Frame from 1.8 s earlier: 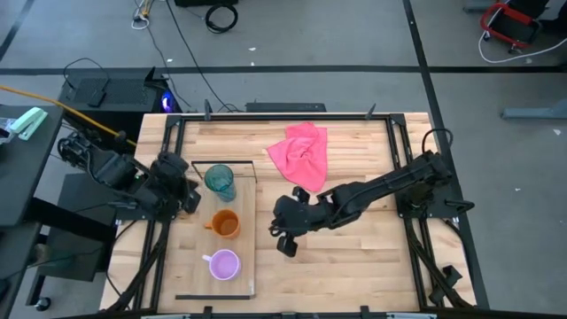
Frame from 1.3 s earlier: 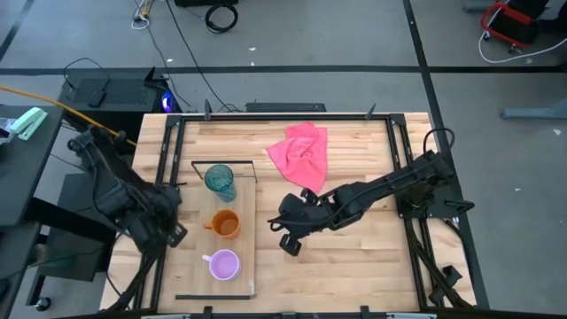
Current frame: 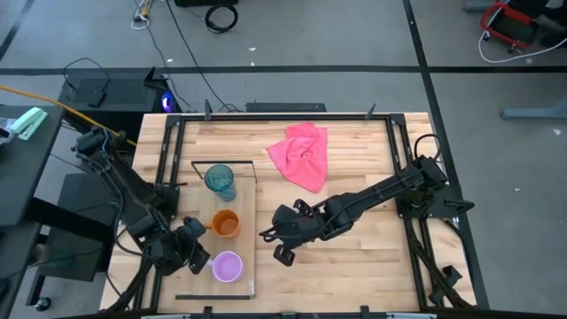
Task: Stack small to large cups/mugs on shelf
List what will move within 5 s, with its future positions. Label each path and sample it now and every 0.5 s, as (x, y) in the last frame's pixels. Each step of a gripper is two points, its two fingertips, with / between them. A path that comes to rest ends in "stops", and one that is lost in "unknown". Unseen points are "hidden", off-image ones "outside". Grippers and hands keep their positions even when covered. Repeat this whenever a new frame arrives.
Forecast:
robot's right gripper: (275, 235)/(276, 235) (274, 244)/(275, 244) (255, 260)/(255, 260) (249, 268)/(249, 268) (243, 264)/(243, 264) (242, 263)/(242, 263) (246, 266)/(246, 266) (244, 271)/(244, 271) (241, 265)/(241, 265) (249, 271)/(249, 271) (251, 266)/(251, 265)

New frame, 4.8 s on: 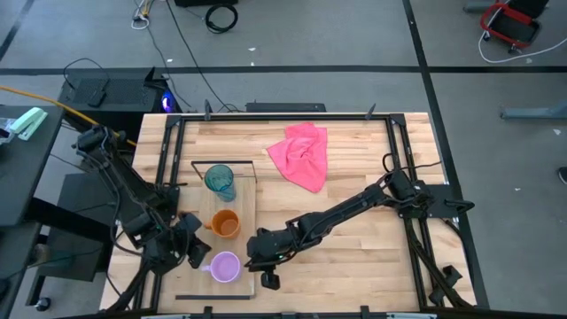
robot's left gripper: (211, 249)/(212, 250) (215, 237)/(215, 238) (195, 198)/(195, 198) (196, 166)/(196, 167) (197, 163)/(197, 165) (178, 141)/(178, 144) (195, 89)/(196, 90) (171, 61)/(172, 62) (171, 67)/(173, 67) (139, 79)/(141, 79) (127, 102)/(128, 102)
robot's right gripper: (250, 272)/(250, 272) (255, 251)/(255, 251) (268, 222)/(268, 221) (289, 193)/(288, 192) (291, 185)/(291, 184) (318, 175)/(318, 174) (362, 125)/(362, 124) (415, 97)/(415, 96) (421, 110)/(421, 109) (396, 121)/(396, 120) (413, 122)/(413, 121)

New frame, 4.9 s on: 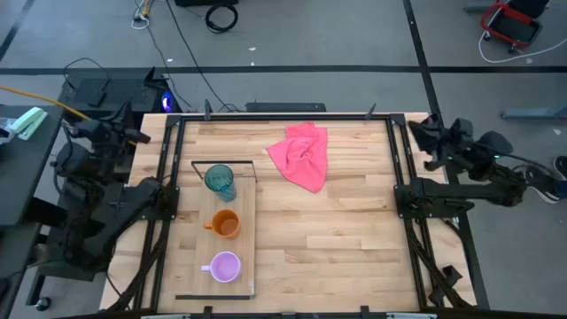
robot's left gripper: (130, 98)/(131, 99) (127, 114)/(128, 115) (156, 110)/(158, 111) (165, 117)/(166, 117) (170, 122)/(171, 122) stops
robot's right gripper: (404, 123)/(404, 122) (413, 124)/(413, 124) (380, 138)/(380, 137) (364, 149)/(364, 148) (359, 154)/(359, 153) stops

